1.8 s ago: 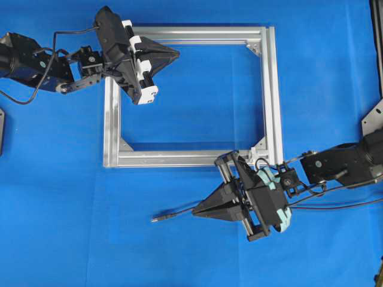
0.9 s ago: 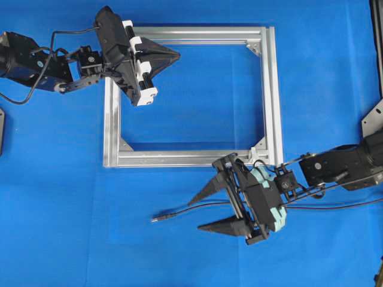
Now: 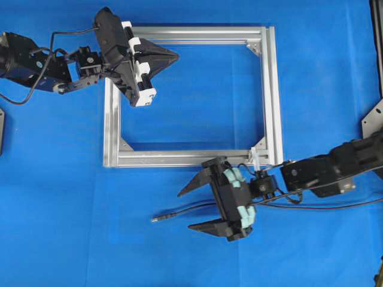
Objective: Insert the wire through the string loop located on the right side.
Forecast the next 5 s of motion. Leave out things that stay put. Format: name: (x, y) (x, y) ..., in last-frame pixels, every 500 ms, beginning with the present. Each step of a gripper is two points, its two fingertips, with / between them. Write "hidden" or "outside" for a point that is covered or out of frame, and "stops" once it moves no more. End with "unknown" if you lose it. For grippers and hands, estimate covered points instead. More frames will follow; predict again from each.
thin black wire with plug: (267, 206) (267, 206) (267, 205) (267, 204) (267, 204) (267, 204) (267, 204) (268, 204) (283, 199) (305, 191) (311, 180)
robot's right gripper: (189, 231)/(179, 194) (183, 222)/(178, 202) (181, 212)/(180, 212) (182, 213)/(182, 212) (184, 212)/(184, 211) (184, 213)/(184, 212) (184, 213)/(184, 212) (184, 213)/(184, 212) (204, 210)/(204, 209) (259, 197)/(259, 197) (300, 183)/(300, 182)

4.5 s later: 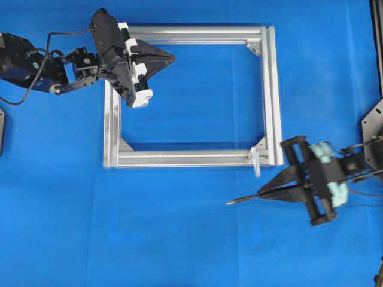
thin black wire with plug: (305, 191) (311, 180) (317, 168) (323, 157) (323, 157) (323, 157) (323, 157) (323, 157) (322, 157) (312, 161) (304, 163)
robot's right gripper: (258, 198)/(258, 197) (300, 183)/(299, 182) (302, 181)/(302, 180) (297, 158)/(297, 157) (297, 158)/(297, 157) (297, 158)/(297, 157) (297, 158)/(297, 157) (297, 158)/(297, 157) (297, 158)/(297, 157) (277, 160)/(277, 159) (254, 165)/(254, 164)

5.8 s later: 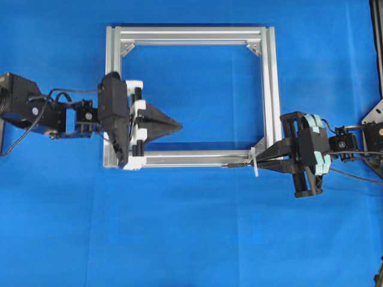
robot's left gripper: (179, 126)/(179, 128) (177, 141)/(177, 143) (197, 147)/(197, 149) (238, 155)/(238, 158) (243, 163)/(243, 166) (243, 148)/(243, 188) (239, 152)/(240, 189) (238, 151)/(239, 188) (239, 151)/(240, 187) (240, 165)/(240, 171) (240, 165)/(240, 171)
robot's right gripper: (254, 165)/(254, 164) (254, 164)/(254, 164) (254, 164)/(254, 164) (254, 164)/(254, 164) (254, 164)/(254, 163) (254, 164)/(254, 163) (254, 164)/(254, 163) (254, 164)/(254, 163) (254, 164)/(254, 163) (254, 164)/(254, 163) (255, 171)/(253, 156)

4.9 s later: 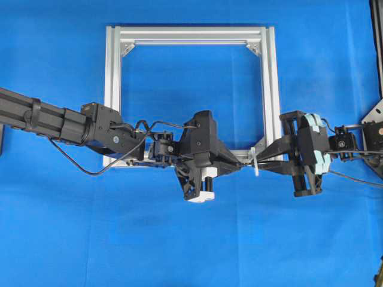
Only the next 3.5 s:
thin black wire with plug: (303, 165) (303, 166) (297, 166) (269, 168) (249, 167) (244, 165) (245, 163) (247, 161)
robot's left gripper: (240, 165)/(240, 170) (240, 166)/(240, 172) (232, 165)/(232, 171) (172, 156)/(172, 162) (122, 152)/(121, 158) (115, 153)/(114, 159) (113, 146)/(110, 173) (117, 144)/(113, 178)
robot's right gripper: (254, 167)/(253, 160) (261, 179)/(257, 141) stops

